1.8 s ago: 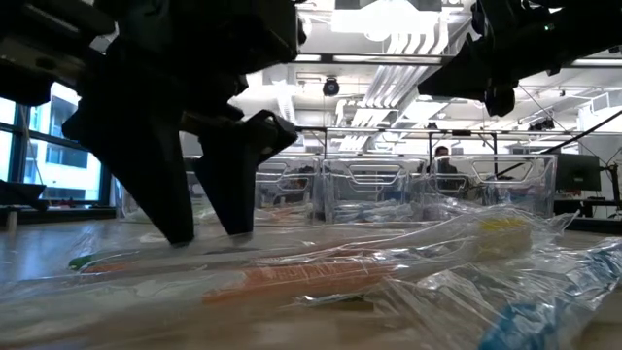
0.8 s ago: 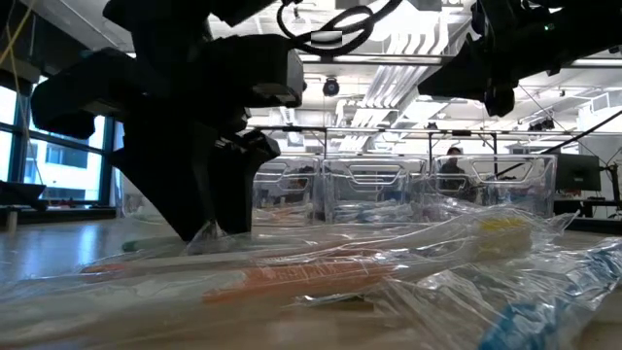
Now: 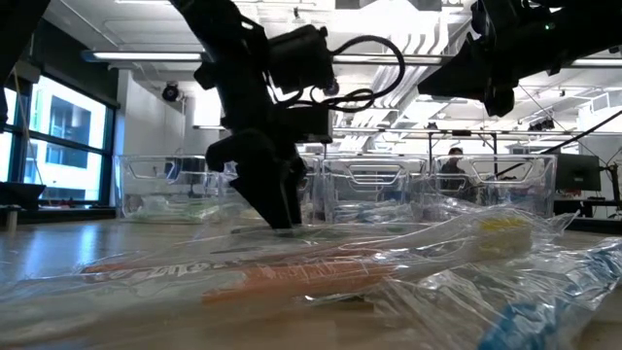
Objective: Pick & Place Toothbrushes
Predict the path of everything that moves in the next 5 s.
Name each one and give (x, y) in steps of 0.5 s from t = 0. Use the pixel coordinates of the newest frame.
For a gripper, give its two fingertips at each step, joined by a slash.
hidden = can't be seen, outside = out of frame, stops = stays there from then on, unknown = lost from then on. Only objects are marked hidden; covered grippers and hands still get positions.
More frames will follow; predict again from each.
wrapped green toothbrush: (313, 231) (330, 228) (334, 210) (307, 120) (269, 86) (235, 115) (202, 144) (187, 183) (181, 201) stops
robot's left gripper: (294, 235)/(284, 239) (300, 234)/(298, 235) (305, 229)/(305, 229) (283, 131)/(282, 131) (232, 53)/(232, 53) (204, 93)/(204, 94) (191, 146)/(192, 146) (176, 163)/(177, 164) (178, 162)/(182, 164) (233, 134)/(234, 133) (254, 105)/(250, 106)
robot's right gripper: (419, 89)/(419, 89) (419, 89)/(419, 89) (419, 88)/(419, 89) (420, 91)/(420, 91) (421, 95)/(421, 95) (421, 94)/(421, 94) (421, 96)/(421, 96) (422, 96)/(422, 97) (421, 95)/(421, 96) (413, 61)/(413, 61) (414, 55)/(414, 55)

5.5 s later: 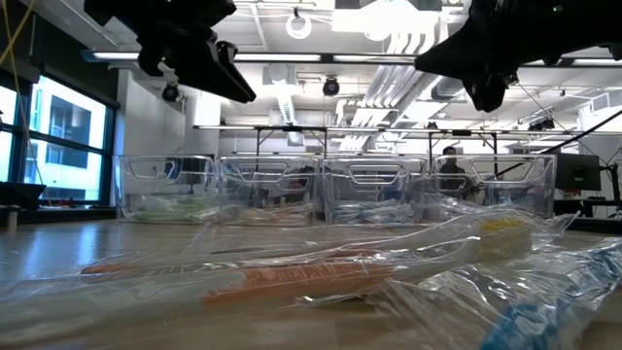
wrapped blue toothbrush: (562, 296) (562, 296) (562, 296) (562, 296) (562, 296) (562, 296) (562, 296) (562, 296) (562, 296) (564, 298) (574, 308)
robot's left gripper: (253, 98)/(248, 99) (253, 99)/(247, 101) (253, 99)/(247, 101) (254, 98)/(248, 99) (270, 76)/(266, 80) (269, 77)/(266, 81) (269, 79)/(265, 82) (264, 85)/(260, 89) (264, 86)/(260, 90) (264, 87)/(259, 90) (260, 91)/(255, 95)
robot's right gripper: (415, 64)/(415, 64) (420, 84)/(420, 84) (415, 66)/(415, 66) (411, 29)/(411, 29) (415, 35)/(415, 35) (443, 0)/(443, 1) (484, 61)/(484, 61) (569, 120)/(568, 120) (577, 142)/(554, 158) (586, 198)/(556, 209) (584, 242)/(551, 249)

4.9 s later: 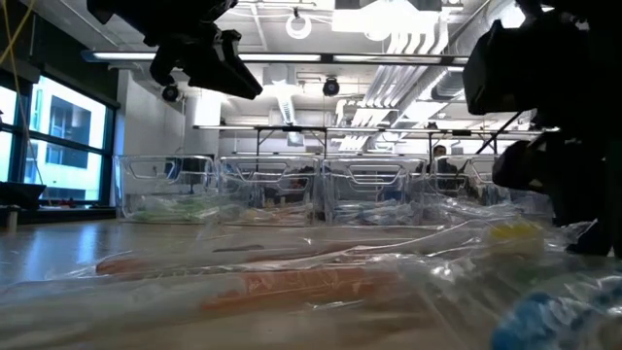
wrapped blue toothbrush: (571, 307) (582, 310) (591, 313) (591, 313) (591, 313) (591, 313) (591, 313) (598, 299) (604, 285) (582, 282) (496, 275)
wrapped orange toothbrush with yellow bristles: (274, 289) (274, 289) (274, 289) (274, 289) (274, 289) (274, 289) (274, 289) (283, 297) (291, 306) (277, 306) (232, 285)
wrapped orange toothbrush: (284, 257) (284, 257) (284, 257) (284, 257) (284, 257) (284, 257) (284, 257) (285, 259) (286, 262) (278, 263) (262, 255)
robot's right gripper: (620, 260)/(580, 265) (563, 176)/(533, 195) (618, 194)/(577, 210) outside/(559, 211) (620, 193)/(548, 209) outside/(555, 236) outside/(556, 241) outside/(566, 266) (618, 272)/(550, 264) (599, 270)/(555, 265) (587, 268)/(558, 265)

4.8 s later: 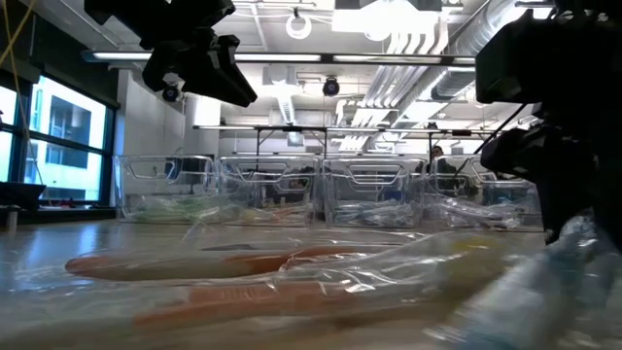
wrapped blue toothbrush: (542, 290) (428, 253) (423, 251) (418, 246) (413, 241) (409, 236) (408, 233) (394, 185) (377, 133) (385, 114) (383, 114)
wrapped orange toothbrush with yellow bristles: (248, 299) (209, 262) (206, 260) (209, 249) (222, 243) (234, 239) (241, 237) stops
wrapped orange toothbrush: (264, 262) (258, 243) stops
robot's right gripper: (591, 269)/(556, 264) (582, 267)/(561, 265) (580, 267)/(562, 265) (570, 264)/(555, 263) (564, 263)/(553, 262) (559, 260)/(550, 260) (557, 260)/(553, 260) (551, 243)/(547, 244) (502, 165)/(500, 167) (471, 117)/(471, 119) (456, 132)/(457, 133)

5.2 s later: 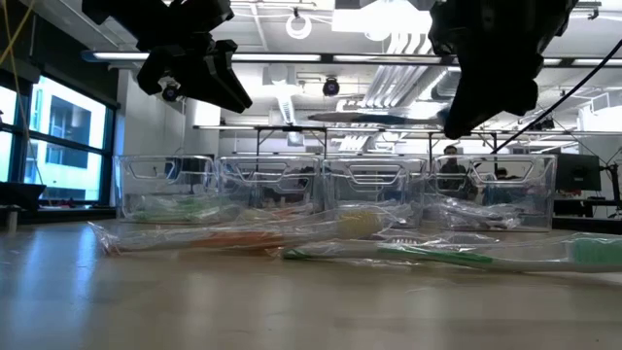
wrapped blue toothbrush: (379, 119) (369, 125) (364, 127) (360, 128) (355, 129) (365, 130) (374, 134) (377, 144) (377, 151) (376, 175) (374, 200)
robot's right gripper: (448, 134)/(449, 135) (432, 140)/(433, 141) (422, 145)/(423, 146) (416, 144)/(417, 144) (403, 145)/(404, 146) (390, 144)/(392, 144) (391, 148)/(393, 149) (393, 171)/(395, 172) (390, 172)/(392, 172) (388, 171)/(395, 173) (374, 155)/(385, 161)

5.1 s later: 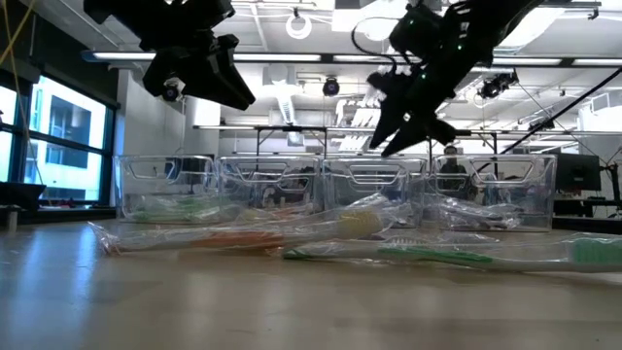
robot's left gripper: (253, 102)/(247, 107) (253, 102)/(247, 107) (253, 101)/(247, 107) (254, 101)/(248, 106) (254, 100)/(248, 106) (253, 102)/(247, 107) (252, 103)/(246, 108) (244, 112)/(237, 117) stops
robot's right gripper: (373, 148)/(384, 155) (381, 100)/(388, 108) (384, 107)/(391, 116) (375, 107)/(382, 116) (373, 107)/(379, 116) (370, 93)/(376, 103) (371, 33)/(375, 51) outside (428, 10)/(425, 42) (474, 9)/(467, 41) outside

